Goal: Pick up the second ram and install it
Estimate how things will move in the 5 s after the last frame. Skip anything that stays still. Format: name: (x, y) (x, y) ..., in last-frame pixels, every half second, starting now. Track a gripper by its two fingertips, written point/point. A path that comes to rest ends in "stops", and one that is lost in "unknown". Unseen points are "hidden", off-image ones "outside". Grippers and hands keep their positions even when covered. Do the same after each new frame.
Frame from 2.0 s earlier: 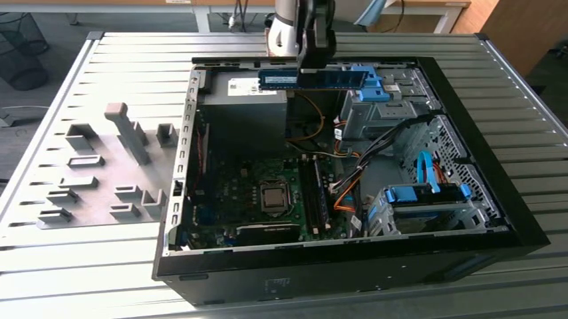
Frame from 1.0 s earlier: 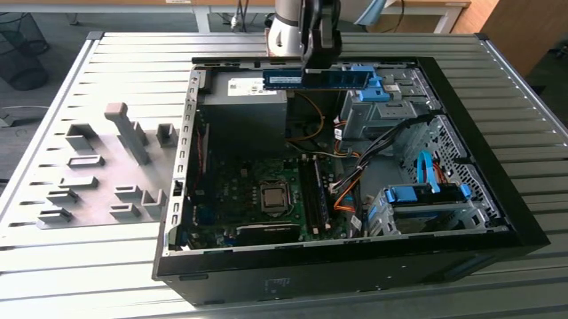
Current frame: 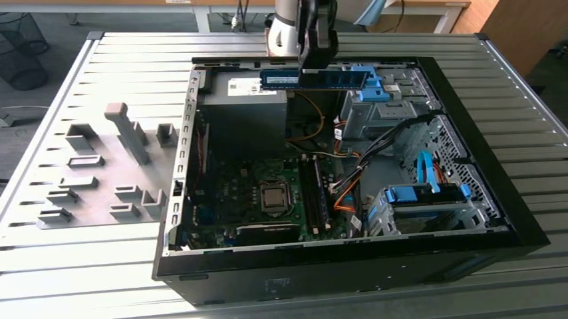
blue RAM stick: (313, 80) (312, 80) (306, 81) (304, 81) stops
gripper: (304, 89)/(304, 91) (304, 89)/(304, 91) (304, 89)/(304, 91) (294, 89)/(294, 91) stops

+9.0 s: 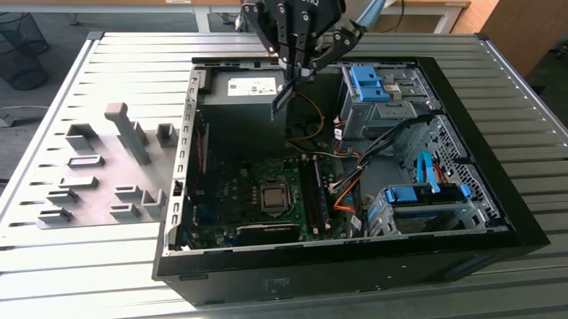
blue RAM stick: (295, 85) (294, 86) (294, 86) (293, 87) (293, 87) (293, 88) (293, 88) (293, 90) (294, 94) (294, 99) (294, 102)
gripper: (292, 93)/(295, 94) (292, 94)/(295, 95) (291, 95)/(294, 96) (291, 96)/(294, 97) (291, 96)/(294, 97) (291, 96)/(294, 97) (291, 96)/(294, 97) (291, 97)/(294, 98) (291, 102)/(294, 102) (291, 106)/(294, 106) (291, 109)/(294, 109)

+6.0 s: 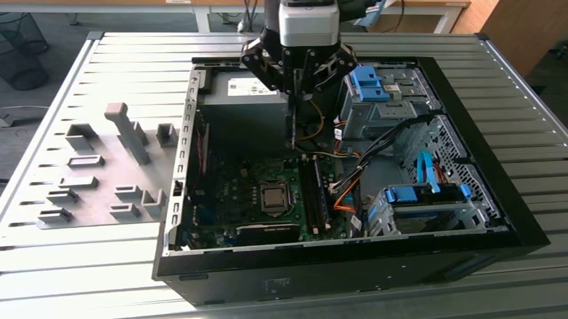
blue RAM stick: (294, 110) (295, 113) (297, 118) (299, 121) (300, 124) (300, 124) (300, 124) (301, 126) (302, 130) (304, 135) (307, 140)
gripper: (291, 117)/(294, 118) (291, 120)/(294, 120) (295, 123)/(298, 123) (296, 126)/(299, 126) (297, 129)/(300, 128) (297, 129)/(300, 129) (297, 129)/(300, 129) (297, 131)/(300, 131) (300, 134)/(303, 134) (303, 138)/(306, 138) (305, 142)/(307, 142)

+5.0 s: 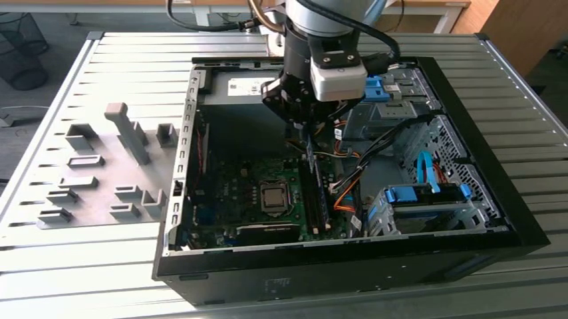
blue RAM stick: (307, 140) (308, 144) (308, 144) (308, 144) (308, 147) (308, 152) (309, 156) (309, 157) (309, 157) (309, 158) (310, 163)
gripper: (305, 142)/(307, 142) (305, 145)/(308, 145) (305, 145)/(308, 145) (305, 145)/(308, 145) (305, 147)/(308, 147) (305, 151)/(308, 151) (305, 154)/(308, 154) (305, 154)/(308, 154) (305, 154)/(308, 154) (306, 156)/(308, 156) (307, 161)/(309, 161)

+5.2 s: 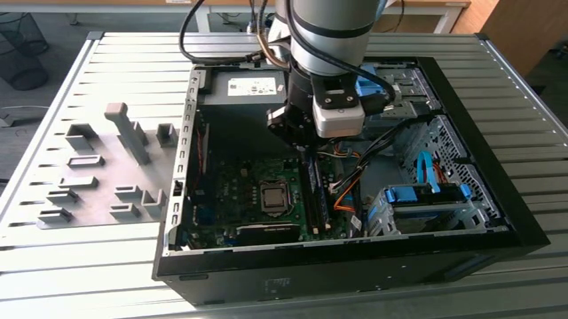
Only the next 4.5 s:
blue RAM stick: (311, 166) (311, 169) (312, 173) (312, 177) (312, 179) stops
gripper: (307, 162)/(310, 162) (306, 164)/(309, 164) (308, 167)/(310, 167) (307, 171)/(310, 170) stops

